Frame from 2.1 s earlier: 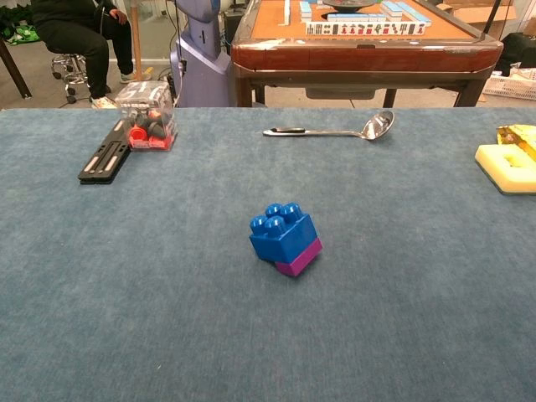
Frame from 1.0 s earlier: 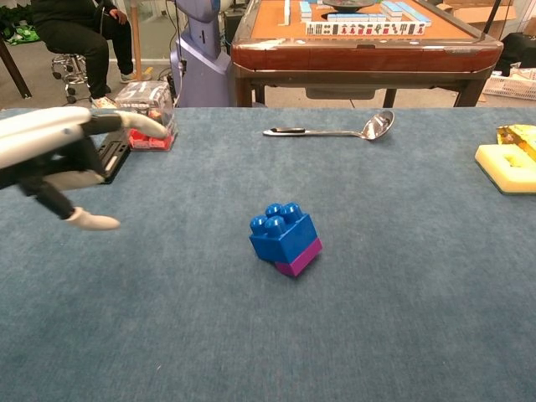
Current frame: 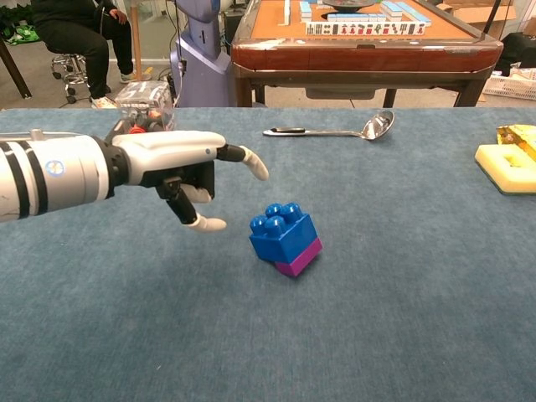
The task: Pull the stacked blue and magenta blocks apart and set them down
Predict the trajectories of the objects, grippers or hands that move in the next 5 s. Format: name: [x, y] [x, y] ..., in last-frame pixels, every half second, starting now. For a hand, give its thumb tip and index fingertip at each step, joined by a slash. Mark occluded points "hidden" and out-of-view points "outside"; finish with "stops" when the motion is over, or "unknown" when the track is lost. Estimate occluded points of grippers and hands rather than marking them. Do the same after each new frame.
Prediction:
blue toy block: [283, 234] [283, 234] [283, 234] [283, 234] [280, 237] [274, 242] [269, 245] stops
magenta toy block: [296, 253] [296, 253] [296, 253] [296, 253] [293, 256] [287, 260] [283, 264] stops
left robot hand: [225, 224]/[266, 178] [237, 229]/[273, 202] [263, 217]/[296, 194] [279, 205]/[310, 200] [276, 207]/[304, 208] [268, 209]/[293, 216] [267, 207]/[291, 216] [250, 248]/[310, 180] [241, 266]/[313, 188] [263, 271]/[332, 197] [268, 271]/[327, 217]

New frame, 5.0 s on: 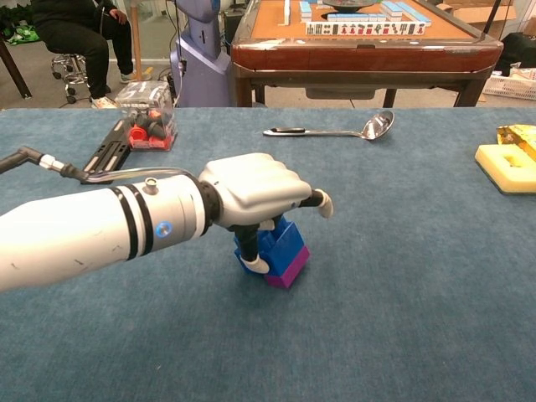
blue toy block: [269, 245] [268, 245] [267, 244] [264, 243] [264, 238] [259, 213] [227, 182] [209, 162] [210, 122] [216, 107] [220, 102]
magenta toy block: [283, 264] [283, 264] [282, 262] [280, 259] [280, 253] [277, 225] [250, 182] [229, 151] [225, 104] [229, 86] [233, 80]
left robot hand: [268, 271]/[327, 217] [265, 273]/[315, 225] [260, 271]/[304, 228] [254, 266]/[295, 227] [251, 261]/[290, 224] [247, 237]/[283, 194] [226, 202]/[246, 155] [214, 175]/[218, 133] [218, 131]/[209, 94] [224, 115]/[213, 77] [228, 107]/[217, 71]
right robot hand: outside outside outside outside outside outside outside [481, 59]/[469, 0] [437, 59]/[415, 0] [389, 57]/[360, 10] [329, 62]/[306, 24]

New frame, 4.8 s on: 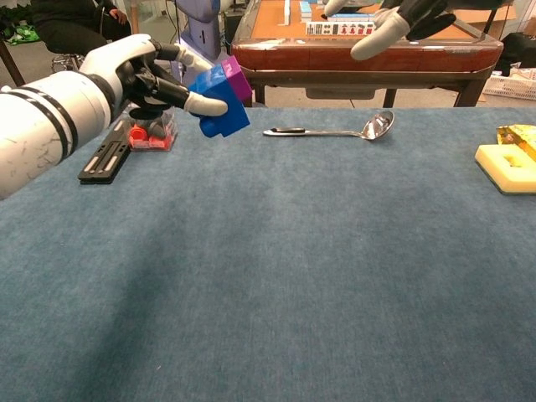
blue toy block: [219, 102] [222, 100] [229, 98] [235, 97] [236, 96] [238, 95] [237, 97] [235, 100] [230, 111] [218, 155] [203, 211]
magenta toy block: [232, 80] [235, 79] [243, 77] [250, 76] [251, 76] [253, 75] [252, 76] [250, 75] [263, 71] [306, 92] [353, 149]
left robot hand: [227, 108]/[216, 71] [229, 106]/[219, 71] [236, 106]/[226, 69] [243, 105]/[233, 67] [245, 104]/[234, 66] [246, 104]/[235, 65] [245, 106]/[234, 67] [241, 110]/[230, 70] [234, 124]/[223, 82] [219, 170]/[218, 124] [198, 229]/[214, 178]
right robot hand: [353, 54]/[326, 13] [294, 75]/[277, 41] [276, 76]/[265, 42] [262, 78]/[254, 44] [256, 80]/[248, 47] [252, 83]/[243, 52] [251, 83]/[244, 55] [249, 81]/[243, 54] [265, 76]/[256, 50] [311, 100]/[296, 71] [361, 157]/[335, 117]

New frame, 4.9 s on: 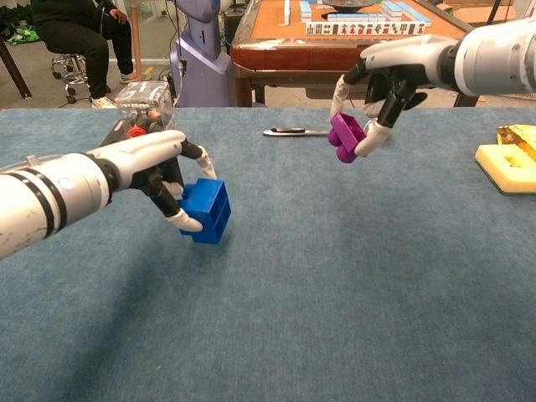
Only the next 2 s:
magenta toy block: [347, 137] [380, 196] [408, 193] [402, 196] [402, 196]
left robot hand: [201, 228]/[214, 180] [187, 234]/[211, 168] [94, 203]/[118, 118] outside outside
right robot hand: [357, 152]/[333, 118] [379, 177]/[340, 112] [465, 143]/[420, 85] outside outside

